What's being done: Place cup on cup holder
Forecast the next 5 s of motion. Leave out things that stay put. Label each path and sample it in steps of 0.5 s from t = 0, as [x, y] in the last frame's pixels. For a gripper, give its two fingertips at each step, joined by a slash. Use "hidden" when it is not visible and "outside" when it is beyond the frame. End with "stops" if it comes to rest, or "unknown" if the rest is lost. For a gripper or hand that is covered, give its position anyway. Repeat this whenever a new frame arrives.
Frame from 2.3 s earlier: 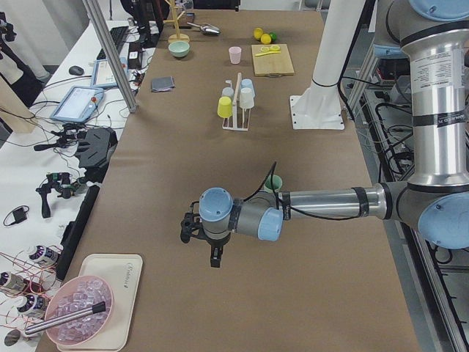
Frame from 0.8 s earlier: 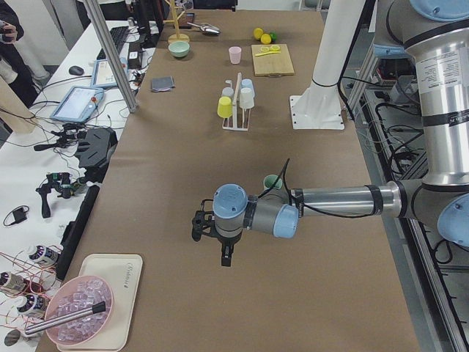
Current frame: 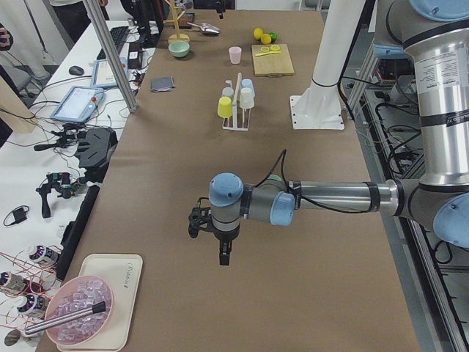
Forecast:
robot's left gripper: [225, 261]/[228, 236] [205, 246]/[209, 222] [177, 229]/[182, 206] [153, 211]/[157, 190] [158, 207]/[162, 188] [173, 201]/[174, 184] [187, 196]/[188, 181] [195, 188]/[195, 173] [204, 182]/[205, 167] [218, 177]/[220, 163] [233, 181]/[235, 167]
robot's right gripper: [223, 22]/[225, 17] [220, 37]/[222, 32] [220, 44]/[222, 39] [219, 48]/[222, 42] [220, 50]/[222, 43] [224, 55]/[226, 48] [227, 59]/[228, 52] [229, 61]/[230, 54] stops

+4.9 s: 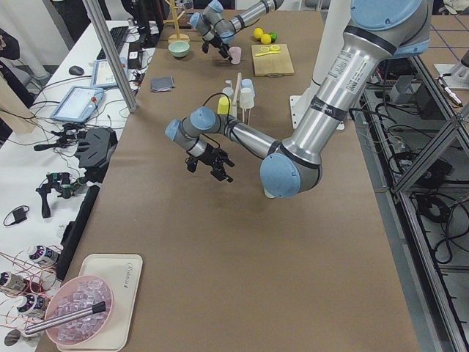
pale green cup: [272, 186] [272, 186] [272, 186] [272, 186] [272, 186] [273, 186] [274, 186] [275, 186] [270, 184] [253, 179] [236, 174]
pink cup: [235, 55] [235, 55] [235, 55] [235, 55] [234, 54] [233, 53] [231, 51] [225, 43] [221, 37] stops
robot's left gripper: [232, 181]/[233, 166] [241, 184]/[243, 170] [247, 186]/[249, 172] [253, 189]/[255, 175] [262, 191]/[265, 177] [267, 192]/[270, 178] [269, 195]/[272, 181] [275, 199]/[278, 187] [276, 196]/[278, 186] [265, 194]/[267, 184] [243, 188]/[243, 177]
robot's right gripper: [232, 62]/[233, 56] [233, 63]/[233, 57] [234, 65]/[234, 58] [235, 64]/[235, 58] [237, 65]/[237, 59] [238, 65]/[238, 60] [232, 59]/[233, 55] [223, 46]/[223, 43] [223, 47]/[222, 46] [226, 46]/[225, 47] [222, 40]/[221, 43]

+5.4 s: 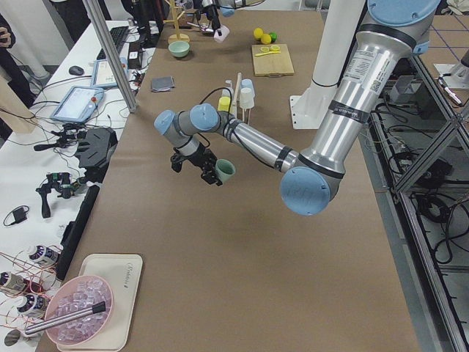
pale green cup: [224, 171] [192, 163] [165, 150] [150, 127] [156, 96] [167, 73] [183, 66] [200, 72] [217, 77] [226, 81] [232, 84]
pink cup: [221, 34] [220, 34] [218, 31] [215, 24] [210, 20] [207, 21] [208, 30] [215, 41] [221, 53] [224, 60] [227, 65]
robot's left gripper: [222, 185]/[222, 173] [187, 184]/[189, 173] [159, 163]/[160, 151] [141, 138]/[142, 124] [146, 101]/[148, 87] [159, 81]/[163, 67] [177, 70]/[181, 56] [197, 75]/[201, 61] [211, 83]/[214, 70] [222, 87]/[224, 74] [227, 89]/[230, 76]
robot's right gripper: [221, 39]/[220, 43] [220, 38]/[217, 45] [219, 30]/[213, 39] [217, 16]/[209, 26] [212, 7]/[203, 16] [209, 9]/[198, 17] [210, 18]/[199, 25] [220, 33]/[209, 39] [227, 43]/[215, 48] [227, 49]/[215, 52] [229, 54]/[217, 58]

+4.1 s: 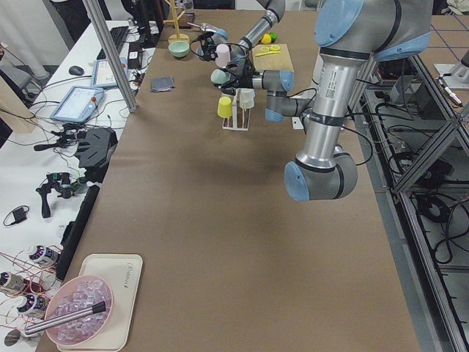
pale green cup: [221, 78] [227, 81] [233, 85] [239, 88] [242, 90] [242, 91] [242, 92] [242, 93] [241, 93] [242, 95] [244, 101]
pink cup: [223, 55] [225, 61] [227, 66] [229, 71] [229, 72] [229, 77] [229, 82] stops
robot's left gripper: [213, 84]/[216, 71] [224, 88]/[226, 75] [228, 89]/[231, 77] [232, 94]/[234, 82] [235, 95]/[238, 83] [237, 97]/[239, 86] [236, 98]/[239, 86] stops
robot's right gripper: [227, 44]/[215, 48] [227, 50]/[215, 54] [230, 55]/[218, 59] [234, 61]/[222, 65] [235, 62]/[223, 66] [233, 61]/[221, 65] [233, 59]/[217, 64] [230, 55]/[214, 60] [230, 47]/[214, 53] [225, 39]/[210, 47] [221, 32]/[210, 46]

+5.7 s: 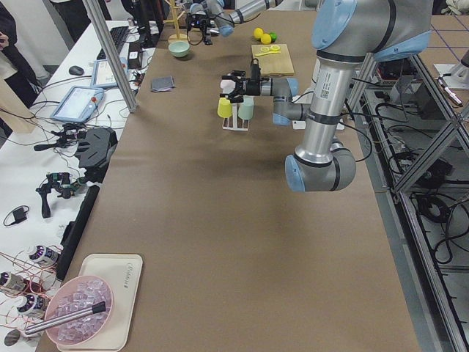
robot's left gripper: [219, 95]/[221, 78] [206, 93]/[208, 77] [189, 105]/[193, 90] [180, 139]/[185, 125] [177, 163]/[182, 148] [174, 186]/[180, 171] [173, 209]/[182, 192] [182, 230]/[191, 211] [199, 253]/[207, 231] [207, 273]/[214, 249] [210, 283]/[216, 258]
robot's right gripper: [213, 26]/[210, 42] [214, 33]/[214, 47] [226, 36]/[226, 48] [235, 33]/[234, 43] [239, 33]/[239, 40] [242, 33]/[242, 36] [240, 33]/[240, 32] [238, 33]/[238, 30] [238, 29]/[239, 25] [236, 23]/[238, 19] [235, 20]/[236, 16]

